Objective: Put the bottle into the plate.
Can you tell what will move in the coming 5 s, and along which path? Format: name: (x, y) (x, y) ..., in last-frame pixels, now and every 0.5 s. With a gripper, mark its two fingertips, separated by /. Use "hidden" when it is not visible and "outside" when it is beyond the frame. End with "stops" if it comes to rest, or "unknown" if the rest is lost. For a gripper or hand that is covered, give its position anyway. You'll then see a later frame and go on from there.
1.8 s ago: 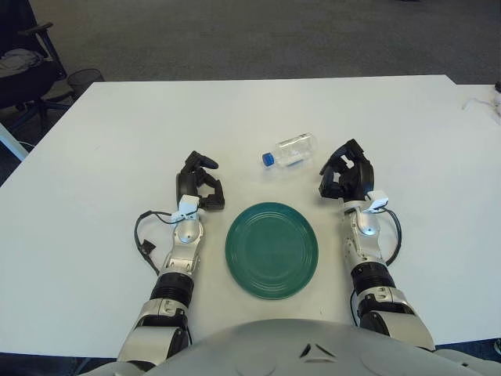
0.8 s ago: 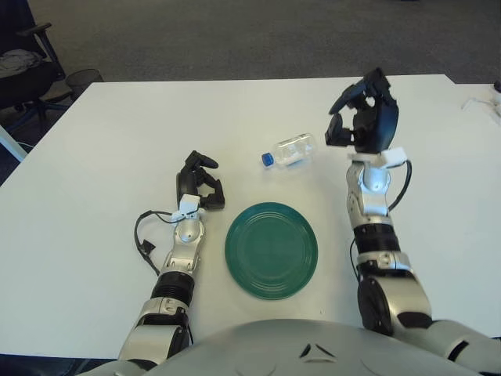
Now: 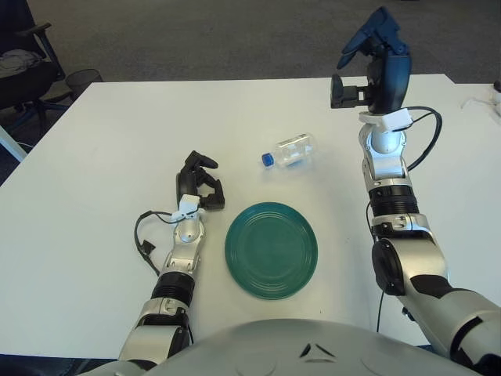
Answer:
clear plastic bottle with blue cap: (291, 150) (291, 150) (291, 150) (291, 150) (291, 150) (291, 150) (291, 150) (291, 150) (291, 150) (292, 154) (296, 160)
right gripper: (336, 75)/(338, 68) (314, 108)/(309, 87) (308, 129)/(288, 92) (312, 144)/(274, 89) (308, 151)/(274, 100) (305, 159)/(273, 111) (302, 166)/(273, 123) (302, 171)/(272, 131) (301, 175)/(273, 135) (300, 180)/(272, 138) (299, 183)/(272, 141)

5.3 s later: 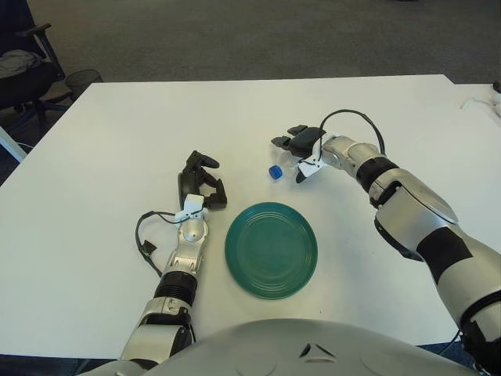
clear plastic bottle with blue cap: (295, 160) (296, 161) (296, 163) (297, 164) (297, 159) (294, 138) (289, 136) (283, 178) (280, 201) (279, 212) (277, 222)
right gripper: (297, 182)/(272, 141) (295, 181)/(278, 150) (293, 180)/(284, 159) (296, 180)/(285, 161) (296, 175)/(284, 157) (292, 158)/(278, 136) (293, 155)/(268, 134) (297, 187)/(261, 174) (296, 203)/(257, 196) (293, 211)/(254, 206) (289, 219)/(251, 216)

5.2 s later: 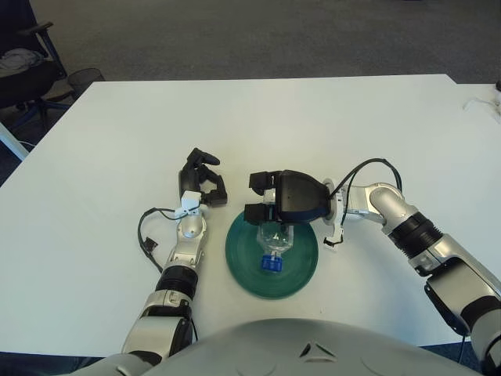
clear plastic bottle with blue cap: (276, 226) (266, 222) (255, 218) (255, 219) (259, 222) stops
right gripper: (288, 222)/(250, 220) (290, 224)/(243, 213) (293, 226)/(235, 206) (295, 225)/(233, 203) (294, 210)/(234, 180) (288, 174)/(240, 125) (292, 140)/(270, 86) (328, 101)/(309, 87) (335, 115)/(315, 121) stops

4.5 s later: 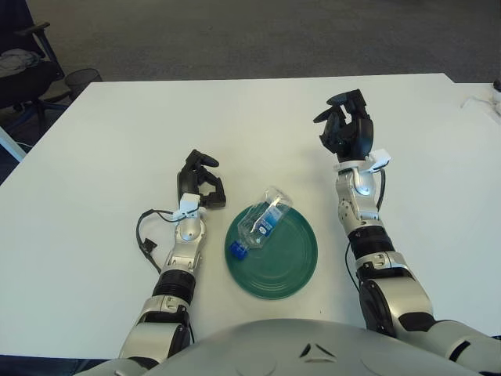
right gripper: (333, 114)/(313, 121) (333, 112)/(313, 119) (334, 112)/(314, 119) (334, 112)/(315, 120) (334, 112)/(314, 120) (334, 112)/(314, 120) (334, 112)/(314, 120) (335, 111)/(315, 119) (329, 146)/(317, 155) (331, 152)/(321, 163) (335, 149)/(326, 161)

